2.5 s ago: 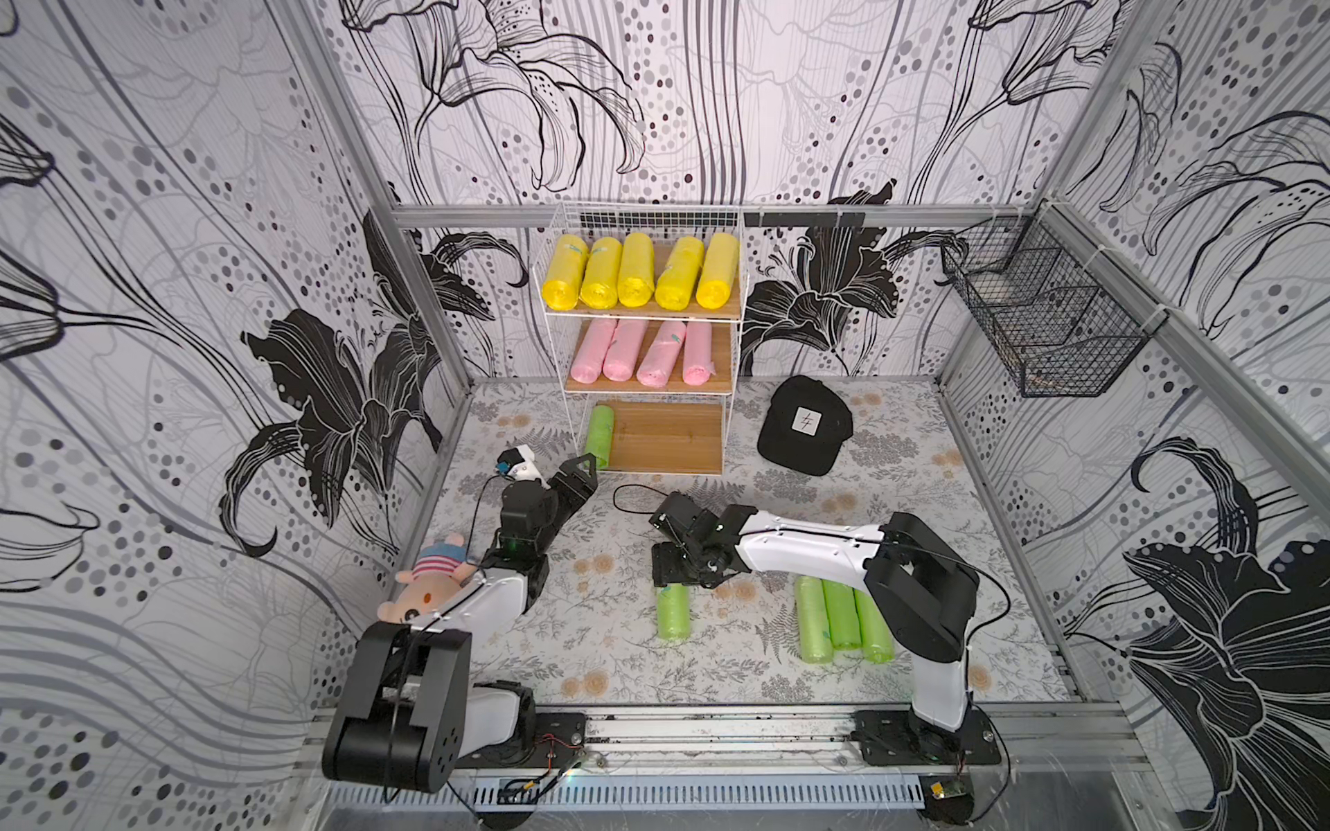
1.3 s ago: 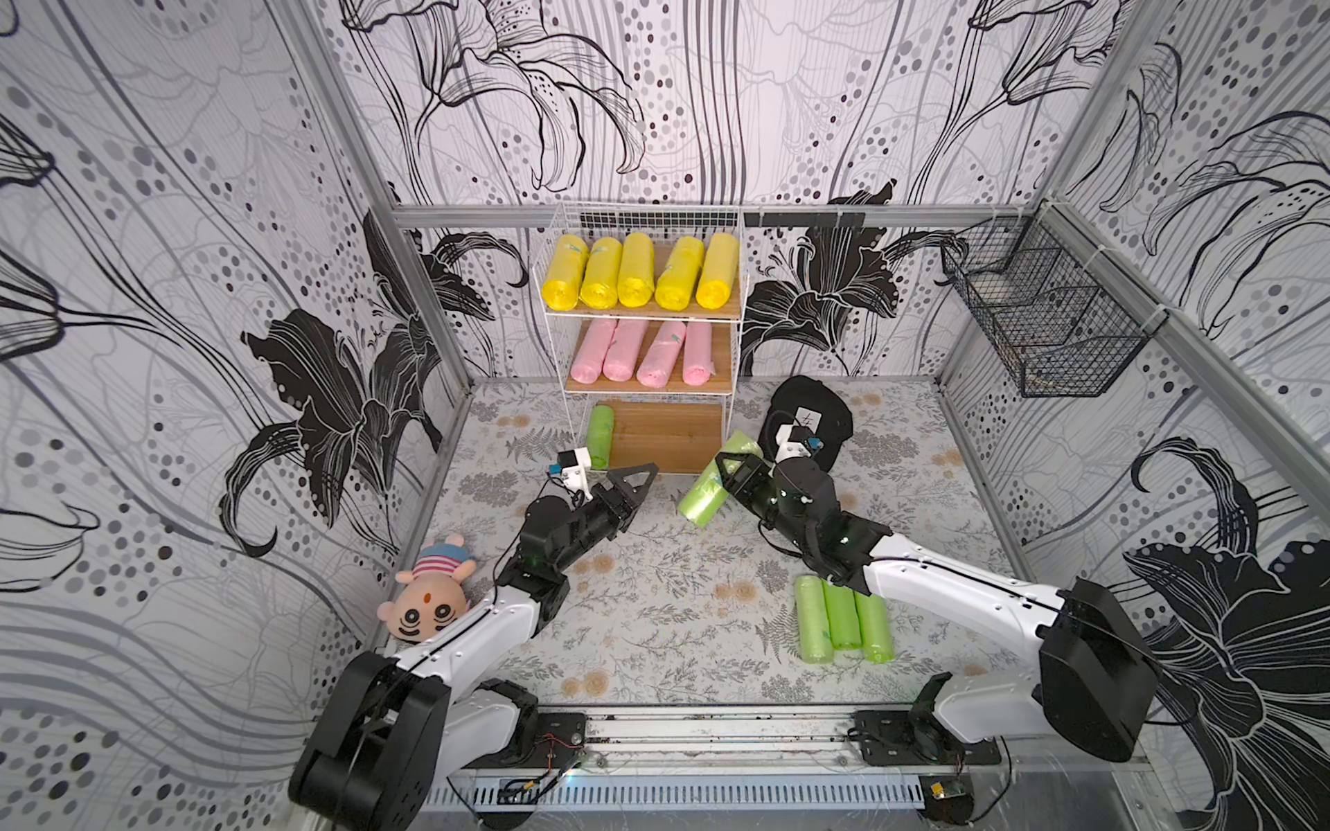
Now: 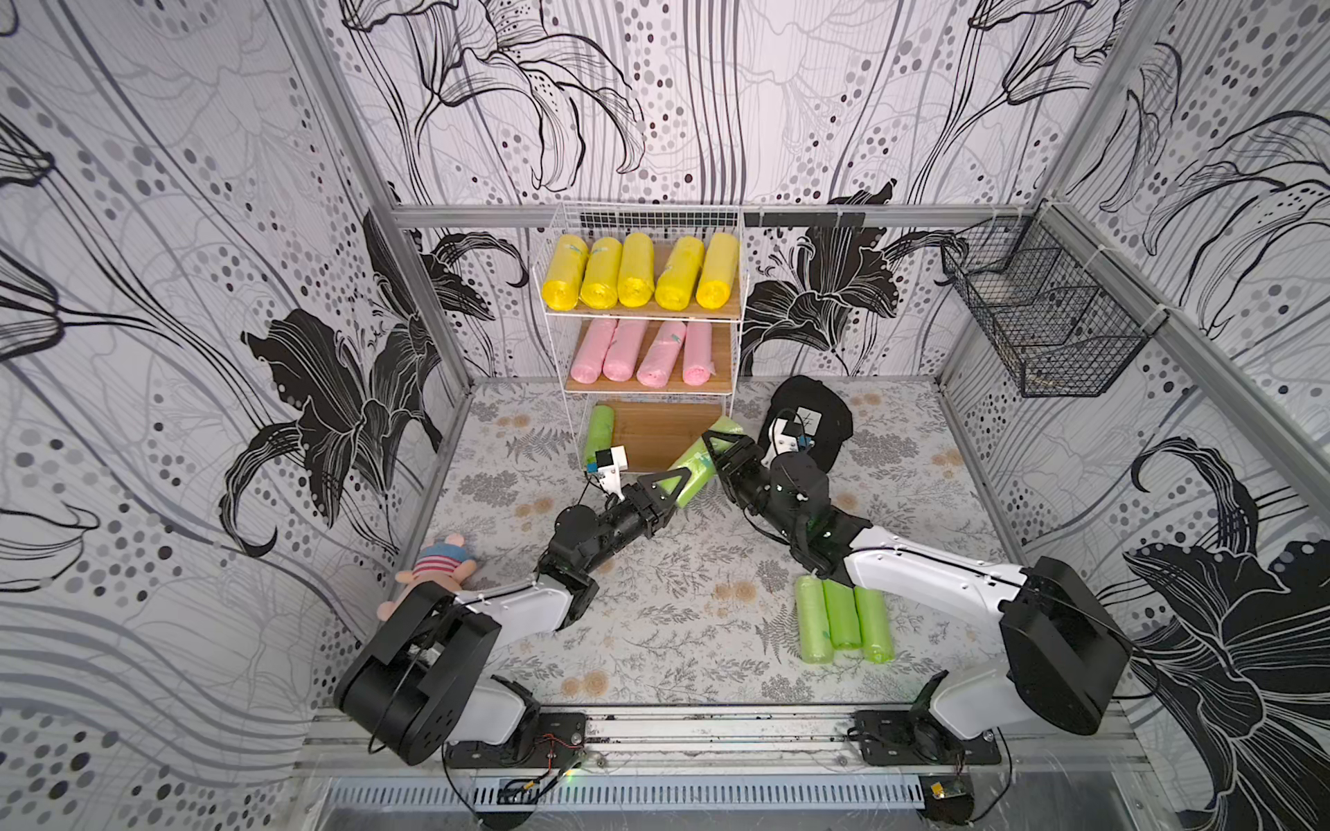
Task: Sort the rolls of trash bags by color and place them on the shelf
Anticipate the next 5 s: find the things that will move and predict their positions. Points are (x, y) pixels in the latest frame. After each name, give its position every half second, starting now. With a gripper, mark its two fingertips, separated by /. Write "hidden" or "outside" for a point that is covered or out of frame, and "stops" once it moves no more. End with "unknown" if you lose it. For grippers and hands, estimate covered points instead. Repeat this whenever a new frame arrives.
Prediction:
green trash bag roll: (700, 463) (679, 460) (642, 452) (631, 440) (628, 438) stops
left gripper: (679, 470)/(678, 505) (664, 469)/(662, 497) (626, 461)/(647, 467) (618, 444)/(642, 448) (613, 440)/(640, 445) (612, 442)/(638, 446) (611, 444)/(637, 448) (615, 451)/(638, 454) (621, 451)/(640, 453) (629, 447)/(646, 449) (652, 458)/(671, 460)
right gripper: (705, 434)/(729, 463) (715, 432)/(737, 460) (736, 440)/(746, 474) (745, 446)/(753, 477) (748, 453)/(756, 482) (748, 453)/(756, 482) (748, 453)/(756, 482) (746, 454)/(755, 483) (746, 459)/(754, 488) (761, 503)/(778, 523) (790, 591)/(827, 591)

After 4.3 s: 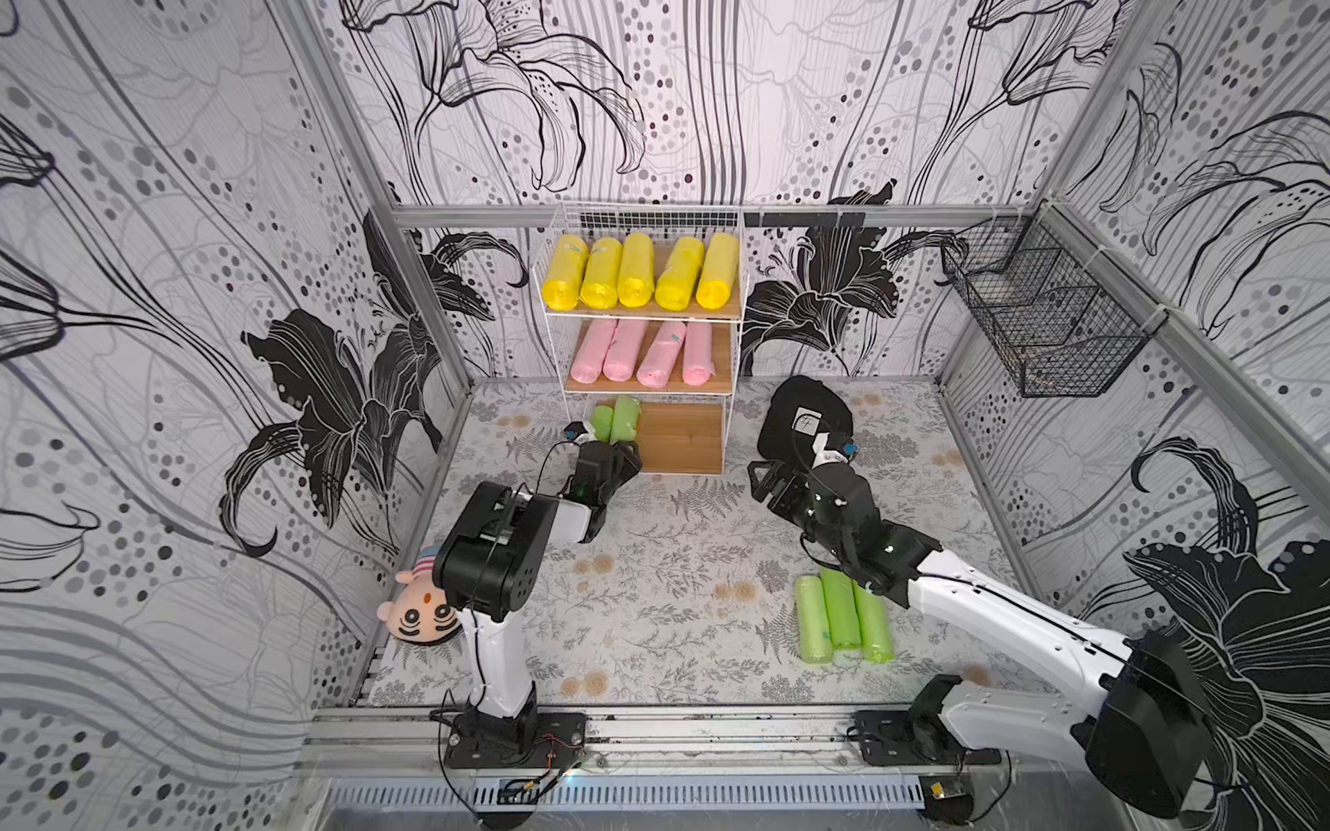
green trash bag roll: (812, 617) (812, 617) (812, 617) (810, 616) (798, 610) (758, 536) (737, 484) (717, 474) (704, 477) (672, 470) (658, 469)
left gripper: (619, 443)/(636, 445) (644, 453)/(662, 456) (650, 466)/(668, 469) (647, 476)/(666, 480) (650, 476)/(670, 480) (665, 477)/(683, 480) (691, 479)/(701, 488) (701, 475)/(698, 504) (697, 477)/(691, 509) (660, 473)/(672, 486) (646, 473)/(664, 482)
right gripper: (748, 465)/(756, 494) (779, 559)/(809, 566) (788, 599)/(829, 598) (784, 609)/(829, 605) (775, 600)/(817, 598) (753, 507)/(776, 530) (740, 457)/(760, 483) (726, 446)/(747, 472) (720, 440)/(742, 470) (734, 442)/(747, 475) (741, 452)/(750, 486)

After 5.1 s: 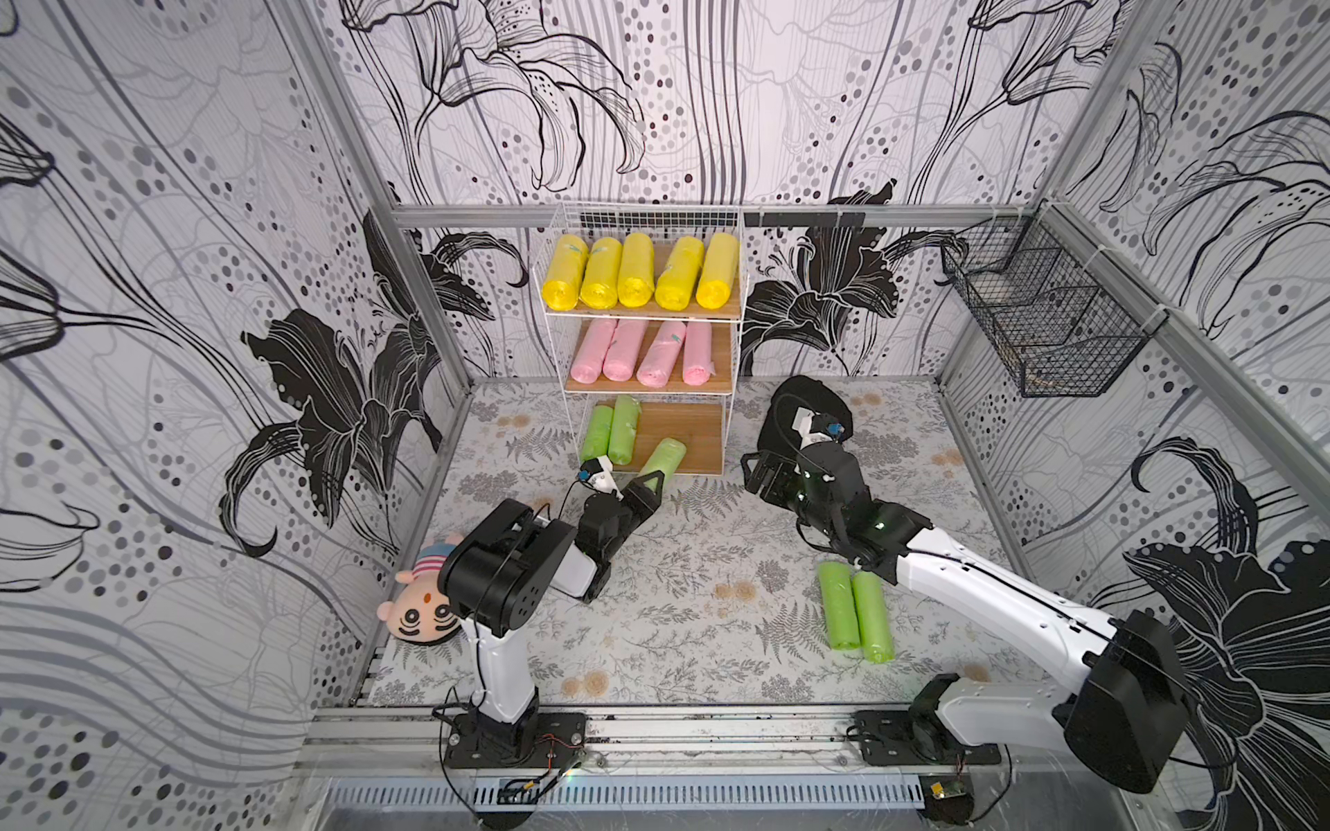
green trash bag roll: (657, 470) (652, 459) (646, 449) stops
left gripper: (644, 474)/(663, 482) (639, 461)/(661, 467) (634, 448)/(659, 453) (632, 440)/(659, 447) (634, 436)/(661, 440) (632, 440)/(659, 447) (628, 451)/(648, 455) (634, 453)/(652, 455) (634, 447)/(653, 451) (646, 457)/(663, 462) (653, 468)/(672, 473)
right gripper: (742, 455)/(750, 488) (743, 459)/(750, 492) (744, 464)/(750, 495) (746, 465)/(754, 497) (746, 465)/(754, 497) (748, 465)/(754, 497) (752, 476)/(758, 507) (756, 484)/(763, 515) (772, 508)/(785, 534) (803, 575)/(844, 576) (805, 593)/(855, 589)

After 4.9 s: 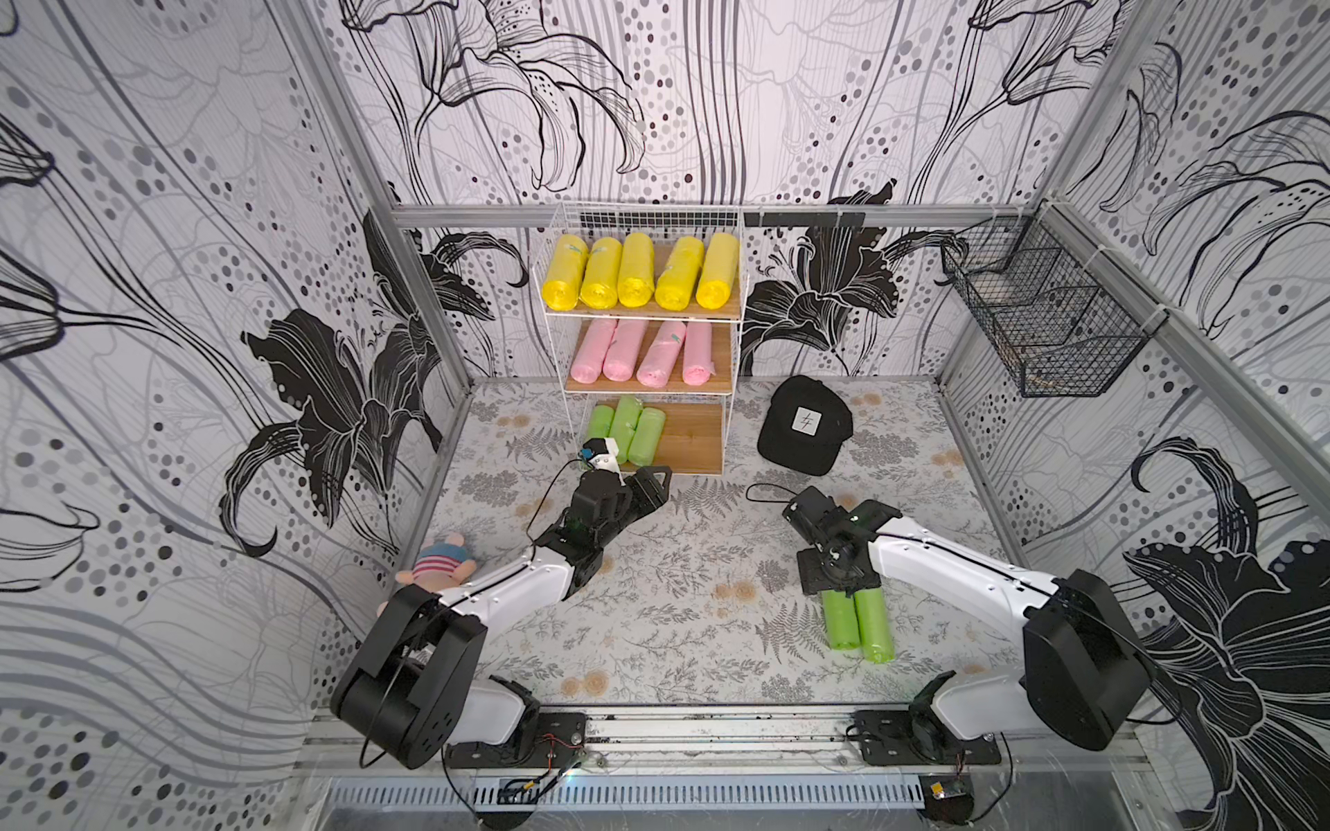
green trash bag roll: (839, 607) (838, 606) (833, 602) (771, 511) (738, 476) (722, 469) (716, 467) (691, 461) (662, 455) (671, 448) (668, 445)
left gripper: (652, 467)/(671, 472) (655, 472)/(674, 476) (659, 474)/(678, 478) (665, 480)/(682, 482) (694, 480)/(702, 490) (708, 475)/(702, 499) (707, 470)/(701, 497) (680, 467)/(684, 489) (647, 462)/(667, 469) (657, 451)/(681, 456) (655, 445)/(682, 450)
right gripper: (804, 592)/(854, 588) (807, 596)/(855, 591) (808, 592)/(850, 588) (769, 476)/(790, 507) (744, 447)/(767, 476) (732, 438)/(755, 467) (728, 433)/(751, 464) (738, 433)/(757, 465) (762, 445)/(771, 476) (764, 453)/(773, 483) (768, 462)/(776, 491)

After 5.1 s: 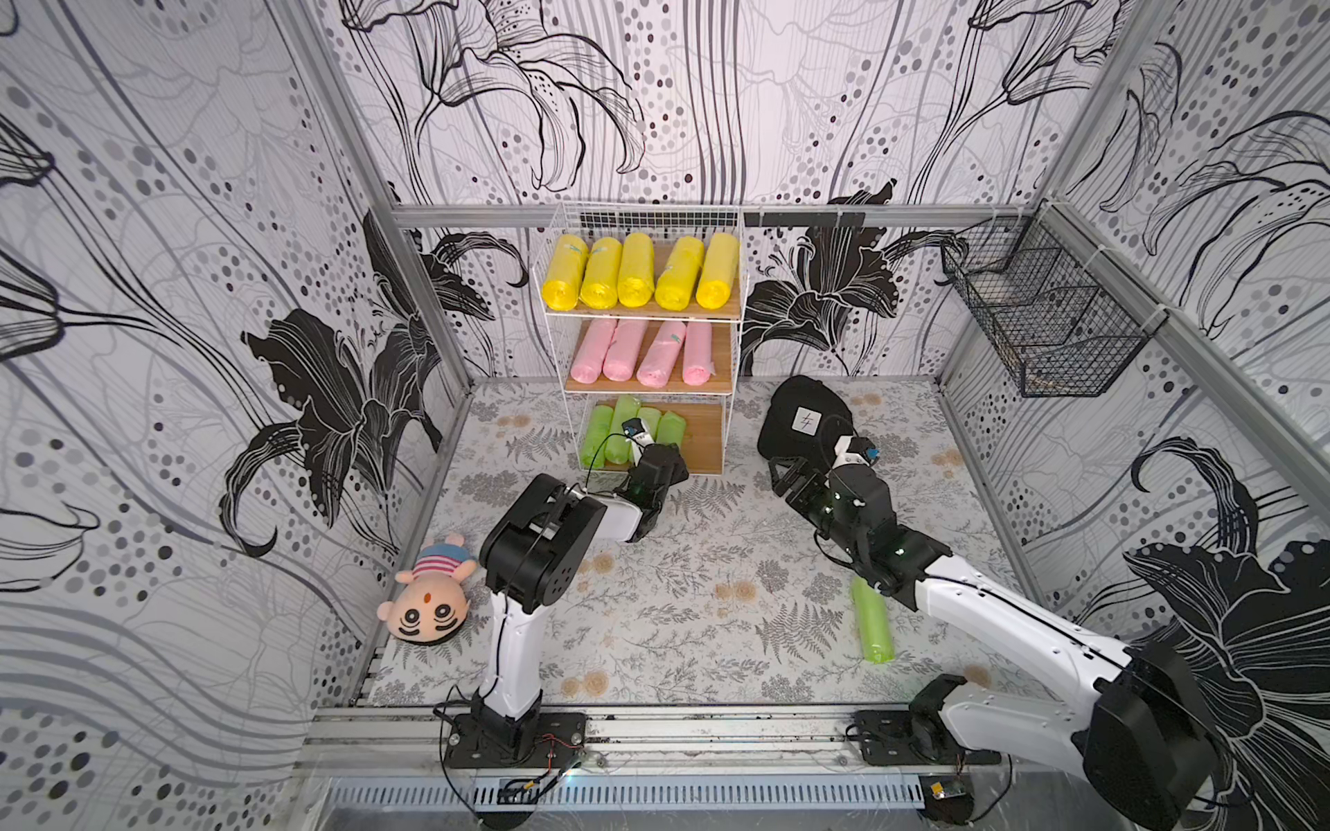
green trash bag roll: (873, 617) (873, 617) (873, 617) (873, 617) (873, 617) (873, 617) (873, 617) (873, 617) (843, 579) (800, 515) (763, 482)
left gripper: (655, 445)/(682, 449) (655, 440)/(682, 447) (657, 445)/(682, 451) (651, 461)/(667, 465) (655, 456)/(673, 460) (655, 456)/(673, 460) (657, 467)/(674, 469) (657, 467)/(675, 468) (657, 467)/(677, 468) (659, 467)/(679, 465) (696, 472)/(706, 480)
right gripper: (769, 463)/(777, 492) (769, 465)/(777, 494) (769, 470)/(775, 499) (771, 484)/(777, 513) (775, 494)/(781, 521) (801, 524)/(814, 547) (839, 581)/(888, 585) (838, 601)/(889, 601) (826, 560)/(863, 567) (794, 488)/(823, 507) (763, 455)/(788, 484)

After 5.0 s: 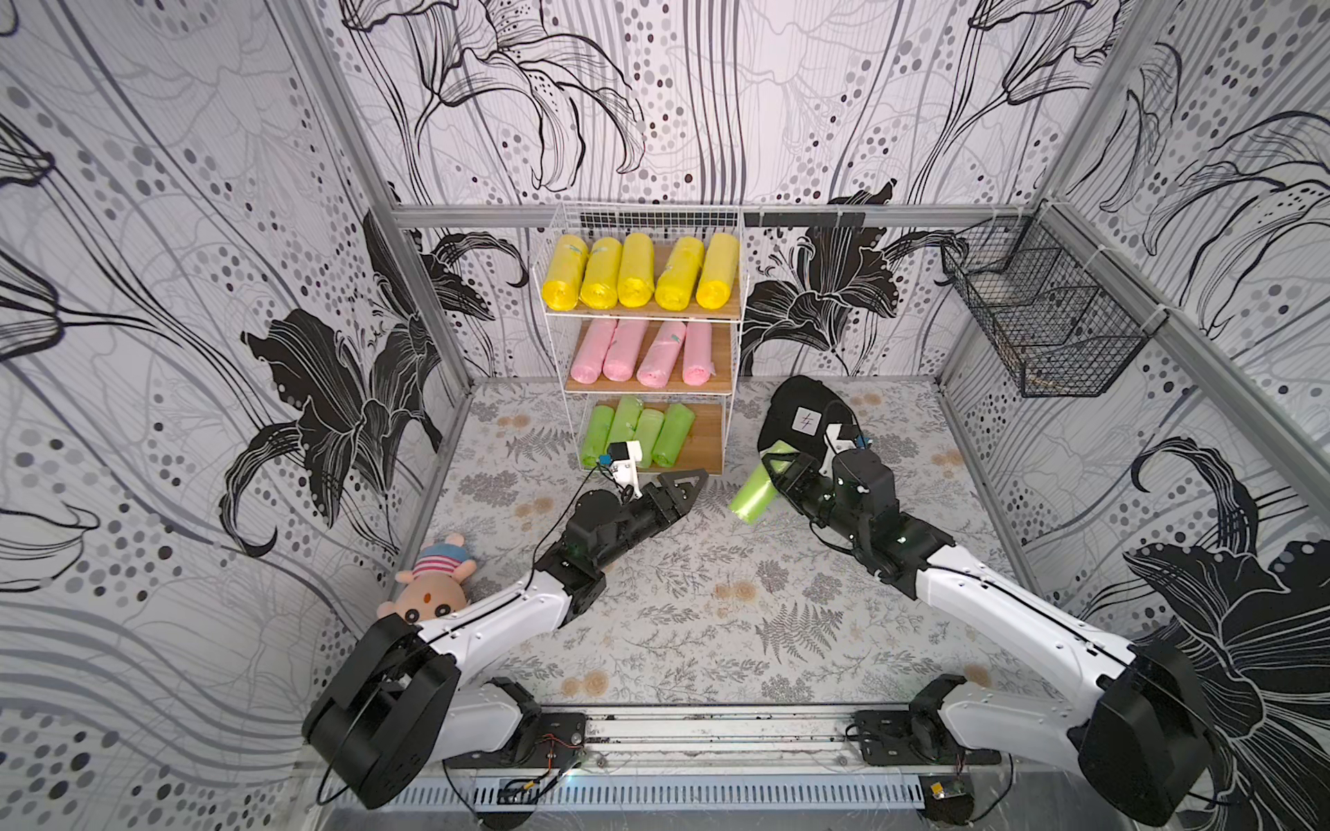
green trash bag roll: (763, 482) (742, 475) (728, 460) (719, 455) (713, 459) (686, 472) (689, 462) (693, 453) (697, 444) stops
left gripper: (696, 472)/(706, 480) (696, 464)/(703, 476) (701, 462)/(699, 488) (705, 455)/(696, 488) (700, 459)/(694, 490) (669, 472)/(684, 482) (676, 460)/(694, 470) (683, 449)/(704, 459) (687, 438)/(711, 447) stops
right gripper: (763, 455)/(788, 484) (744, 448)/(769, 475) (732, 433)/(757, 460) (725, 428)/(750, 457) (729, 424)/(752, 457) (794, 445)/(802, 478) (796, 452)/(803, 484) (799, 458)/(805, 489) stops

